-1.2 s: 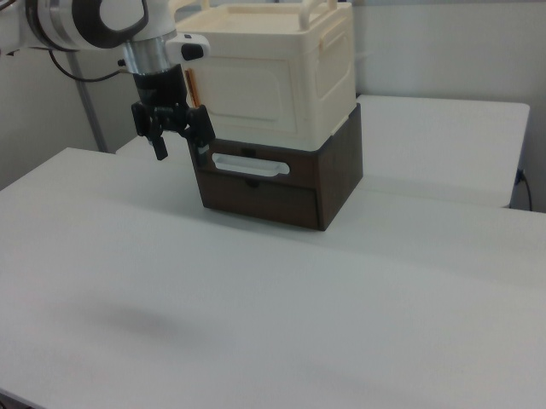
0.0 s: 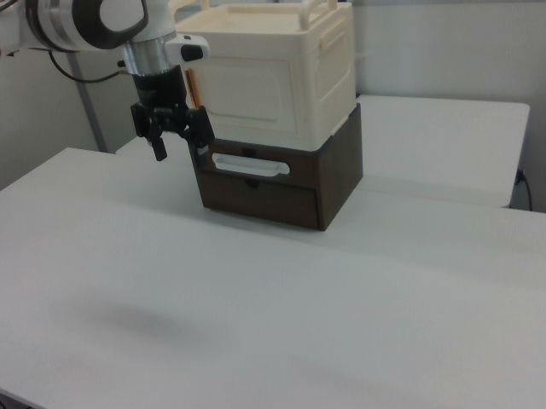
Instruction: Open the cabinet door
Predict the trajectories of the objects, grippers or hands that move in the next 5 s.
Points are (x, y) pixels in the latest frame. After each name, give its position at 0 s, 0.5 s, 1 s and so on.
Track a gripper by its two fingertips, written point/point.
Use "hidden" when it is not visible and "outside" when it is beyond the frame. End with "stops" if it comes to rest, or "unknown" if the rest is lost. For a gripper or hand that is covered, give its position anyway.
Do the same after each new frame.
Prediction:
cream cabinet door with copper handle: (240, 93) (240, 93) (240, 93) (240, 93) (240, 93) (240, 93) (240, 93) (240, 93) (236, 96) (231, 100) (227, 104)
gripper: (202, 165)/(165, 160) (199, 150)/(162, 146) (196, 125)/(164, 122) (203, 95)/(173, 91) (200, 83)/(170, 80) (202, 83)/(176, 82) (196, 83)/(181, 83) (194, 83)/(189, 83) (184, 95)/(177, 95) (179, 87)/(153, 87) (173, 56)/(141, 55)

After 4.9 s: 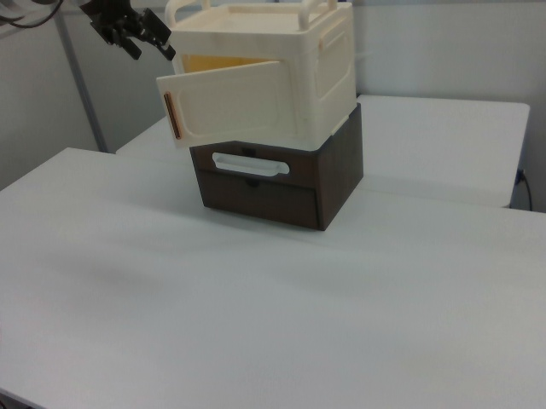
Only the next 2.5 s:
cream cabinet door with copper handle: (227, 104) (227, 104) (229, 107) (240, 119) (261, 126) (278, 129)
gripper: (172, 57)/(141, 57) (182, 63)/(151, 62) (185, 87)/(155, 87) (188, 99)/(155, 103) (185, 128)/(152, 131) (193, 150)/(159, 147)

